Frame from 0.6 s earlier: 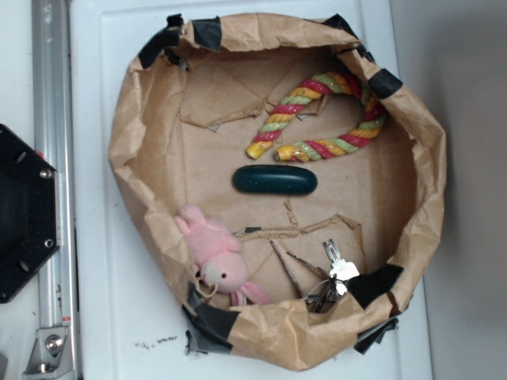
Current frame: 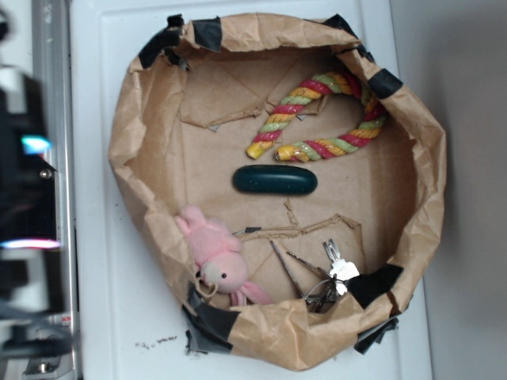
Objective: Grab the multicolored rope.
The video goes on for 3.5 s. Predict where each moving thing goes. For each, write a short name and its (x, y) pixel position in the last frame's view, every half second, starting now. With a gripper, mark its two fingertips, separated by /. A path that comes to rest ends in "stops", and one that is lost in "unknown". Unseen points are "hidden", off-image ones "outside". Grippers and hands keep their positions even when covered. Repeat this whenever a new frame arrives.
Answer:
multicolored rope: (322, 118) (322, 118) (322, 118) (323, 116) (328, 113) (332, 111) (325, 111) (305, 119)
dark green oblong case: (274, 180) (274, 180) (274, 180) (274, 180) (276, 179) (277, 179) (276, 179) (262, 182)
robot's right gripper: outside (232, 139)/(232, 241) (287, 121)/(299, 196) (338, 133)/(348, 201) (358, 134)/(368, 200) (360, 130)/(369, 187) (346, 143)/(351, 172) (321, 142)/(325, 170)

